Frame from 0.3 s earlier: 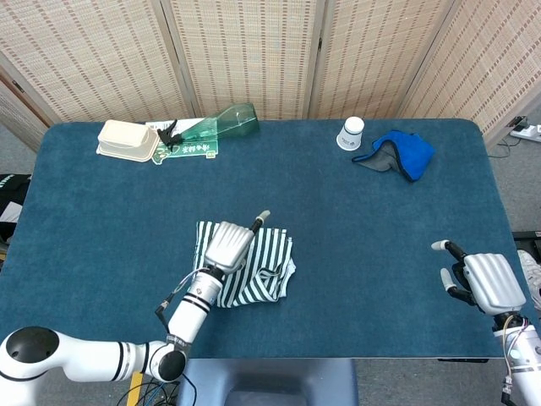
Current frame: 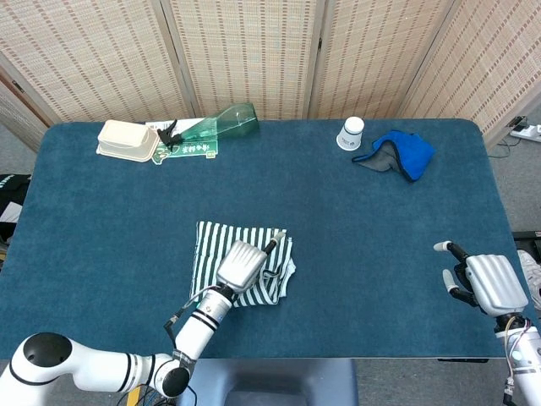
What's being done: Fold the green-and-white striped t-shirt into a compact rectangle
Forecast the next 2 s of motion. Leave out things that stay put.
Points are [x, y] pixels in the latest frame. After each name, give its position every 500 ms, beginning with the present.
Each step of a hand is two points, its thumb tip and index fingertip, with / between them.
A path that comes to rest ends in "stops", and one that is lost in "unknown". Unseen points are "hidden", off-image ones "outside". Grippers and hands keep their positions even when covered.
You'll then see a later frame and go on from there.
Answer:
left robot hand: [264, 278]/[283, 233] [269, 292]/[292, 247] [227, 274]/[243, 223] [152, 260]/[155, 205] [90, 282]/[82, 228]
right robot hand: [446, 271]/[436, 247] [450, 271]/[440, 247] [456, 269]/[446, 245] [460, 268]/[449, 238] [469, 273]/[461, 235]

